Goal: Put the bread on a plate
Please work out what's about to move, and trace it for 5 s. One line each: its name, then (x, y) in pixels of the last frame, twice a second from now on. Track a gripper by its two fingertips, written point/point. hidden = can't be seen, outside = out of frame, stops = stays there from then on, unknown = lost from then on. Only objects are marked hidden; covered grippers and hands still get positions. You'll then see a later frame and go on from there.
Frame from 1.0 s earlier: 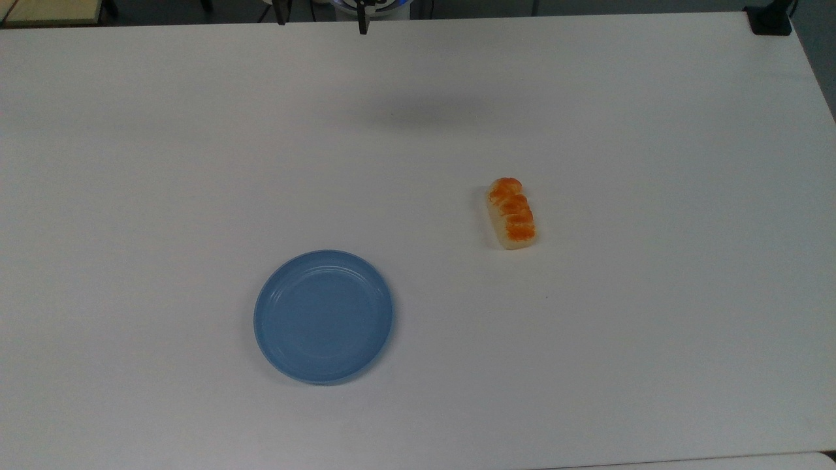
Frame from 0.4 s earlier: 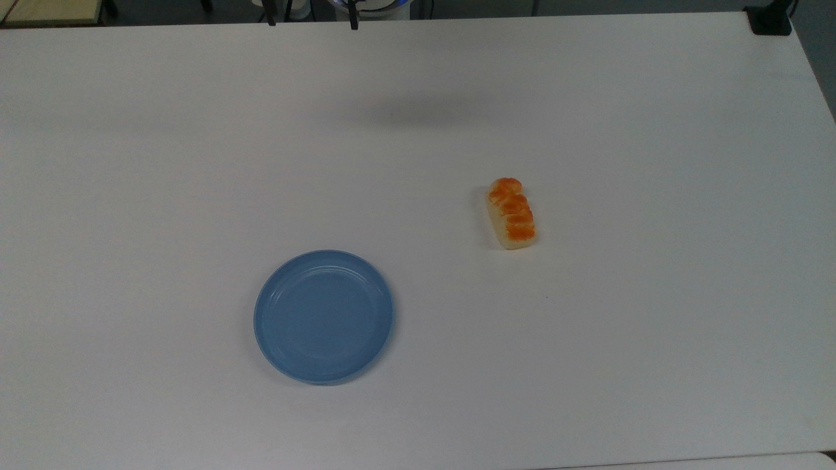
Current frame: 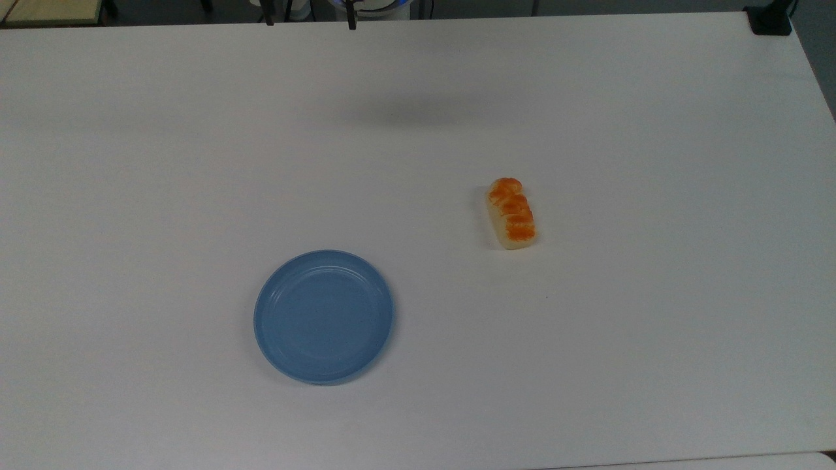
toasted bread loaf: (512, 213) (512, 213) (512, 213) (512, 213) (512, 213) (512, 213) (512, 213) (513, 214) (500, 214) (456, 209) (384, 209)
gripper: (276, 23)/(350, 27) (280, 24)/(354, 26) (325, 31)/(398, 29) (383, 73)/(453, 65) (465, 137)/(526, 128) (484, 172)/(542, 169) (485, 198)/(540, 198) (487, 205)/(537, 205) (503, 212)/(522, 212) (464, 206)/(485, 207) (371, 195)/(395, 197)

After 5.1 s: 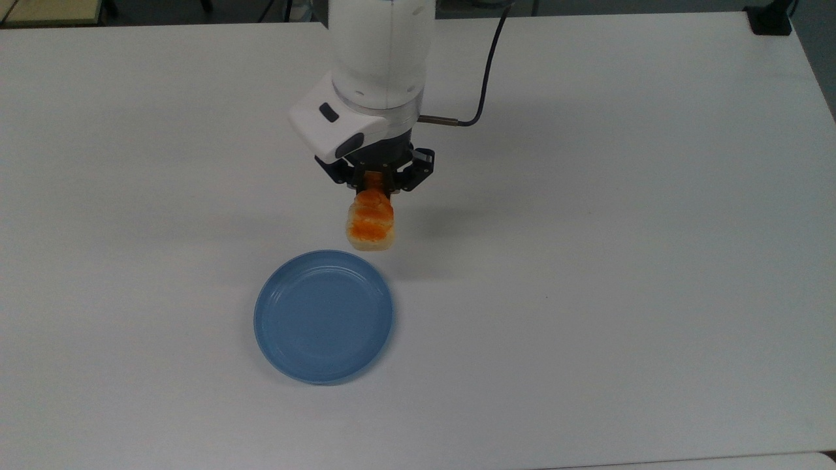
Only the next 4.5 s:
toasted bread loaf: (372, 209) (342, 252) (319, 294) (336, 312) stops
gripper: (362, 197)/(386, 200) (334, 241)/(358, 244) (312, 281)/(334, 285) (329, 302)/(351, 305) (309, 299)/(365, 309) (275, 212)/(341, 229) (284, 32)/(360, 49) outside (301, 25)/(377, 35) (293, 52)/(370, 55)

